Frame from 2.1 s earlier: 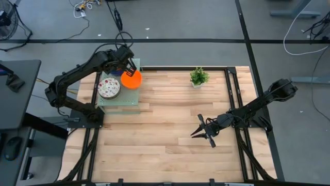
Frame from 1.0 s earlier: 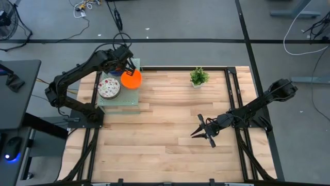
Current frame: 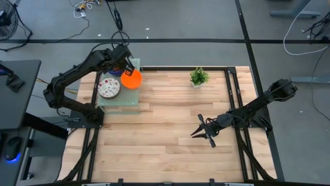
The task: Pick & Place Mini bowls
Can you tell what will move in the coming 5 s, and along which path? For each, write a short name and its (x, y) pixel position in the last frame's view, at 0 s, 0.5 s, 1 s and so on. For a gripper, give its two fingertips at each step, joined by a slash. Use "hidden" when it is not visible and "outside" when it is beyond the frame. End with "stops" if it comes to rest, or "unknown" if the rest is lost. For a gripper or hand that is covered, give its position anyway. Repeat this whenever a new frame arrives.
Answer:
white patterned bowl: (109, 88) (109, 88) (109, 88) (109, 88) (110, 93) (114, 95) (114, 95) (112, 95) (110, 95) (108, 95) (108, 94)
robot's left gripper: (122, 63)/(125, 65) (128, 76)/(128, 77) (143, 120)/(143, 120) (128, 107)/(128, 107) (127, 110)/(127, 110) (125, 108)/(125, 109) (123, 103)/(123, 103) (122, 97)/(122, 97) (119, 91)/(119, 91) (117, 85)/(117, 85) (116, 80)/(116, 80)

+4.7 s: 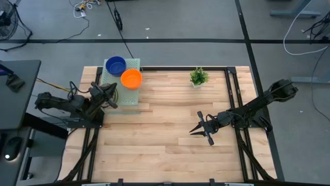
white patterned bowl: (107, 95) (108, 94) (109, 94) (109, 94) (108, 94) (106, 94) (105, 95) (108, 92) (112, 90) stops
robot's left gripper: (117, 83)/(117, 83) (117, 78)/(117, 78) (120, 72)/(120, 72) (125, 68)/(125, 68) (126, 66)/(126, 66) (128, 65)/(128, 65) (130, 60)/(130, 60) (140, 57)/(140, 57) (144, 55)/(144, 55) (144, 75)/(144, 75) (140, 114)/(140, 114)

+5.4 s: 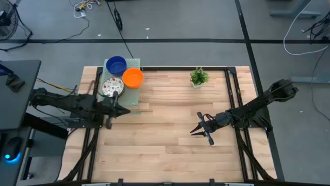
robot's left gripper: (131, 112)/(131, 112) (122, 112)/(122, 112) (118, 108)/(118, 108) (127, 123)/(127, 123) (130, 115)/(130, 115) (131, 109)/(131, 109) (131, 114)/(131, 114) (128, 123)/(128, 123) (122, 119)/(122, 119) (122, 115)/(122, 115) (125, 115)/(125, 115)

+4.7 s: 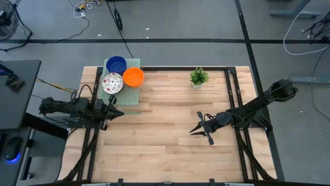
robot's right gripper: (190, 135)/(190, 133) (190, 135)/(190, 133) (190, 135)/(190, 133) (191, 124)/(191, 123) (202, 115)/(202, 115) (210, 113)/(210, 112) (208, 114)/(208, 114) (208, 114)/(207, 114) (207, 113)/(207, 113) (207, 110)/(207, 109) (207, 110)/(207, 109)

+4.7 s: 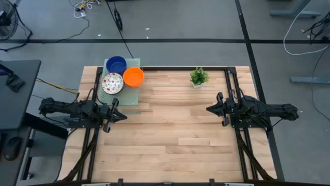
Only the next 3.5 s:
robot's left gripper: (127, 118)/(127, 119) (127, 118)/(127, 119) (127, 118)/(127, 119) (128, 115)/(127, 116) (128, 110)/(128, 111) stops

